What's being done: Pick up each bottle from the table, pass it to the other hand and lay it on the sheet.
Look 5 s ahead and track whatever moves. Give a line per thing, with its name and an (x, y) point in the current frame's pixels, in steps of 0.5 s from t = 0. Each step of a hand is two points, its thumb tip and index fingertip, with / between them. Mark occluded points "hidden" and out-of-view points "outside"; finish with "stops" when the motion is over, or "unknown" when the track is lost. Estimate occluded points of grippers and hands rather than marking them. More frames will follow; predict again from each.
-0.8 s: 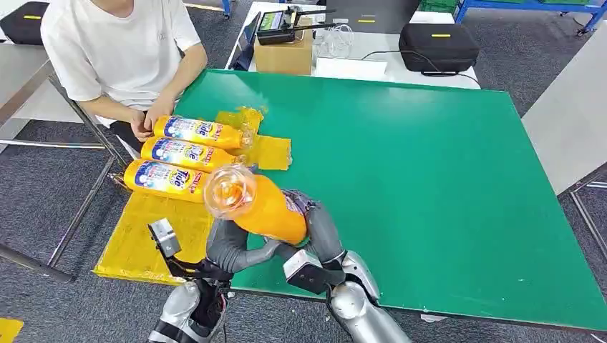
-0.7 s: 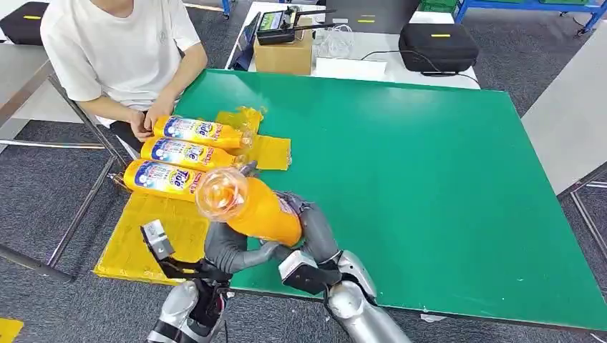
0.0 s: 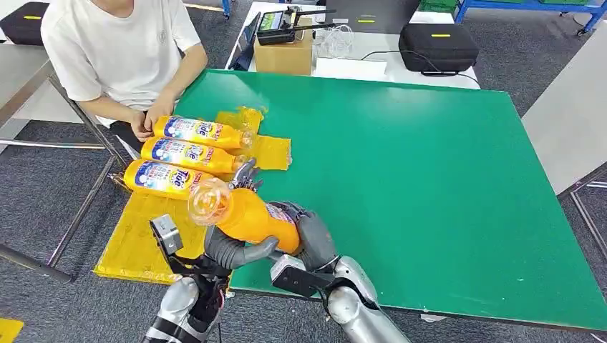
orange Tide bottle: (249, 218) (246, 210) (244, 210) (221, 210) (206, 212) (194, 216) (183, 220) (192, 228) (201, 237) stops
left robot hand: (277, 240)/(254, 160) (272, 230)/(265, 175) (268, 229)/(256, 192) (238, 231)/(218, 191) (218, 234)/(203, 193) (205, 239)/(204, 197) (193, 243)/(204, 201) (205, 251)/(220, 201) (217, 258)/(236, 201) (240, 261)/(244, 187) (247, 237)/(229, 160)
right robot hand: (268, 252)/(263, 206) (264, 251)/(260, 195) (256, 260)/(274, 186) (276, 263)/(281, 191) (287, 261)/(288, 192) (294, 256)/(296, 191) (300, 250)/(304, 190) (300, 246)/(305, 186) (300, 242)/(305, 183) (298, 253)/(302, 192) (297, 258)/(301, 196)
human hand on the left: (152, 132)/(149, 139) (152, 132)/(149, 139) (152, 132)/(149, 139) (152, 132)/(149, 139) (153, 132)/(150, 139) (154, 132)/(152, 139) (156, 133)/(154, 140) (156, 133)/(154, 140) (156, 134)/(155, 140) (153, 131)/(151, 138) (147, 119)/(152, 132)

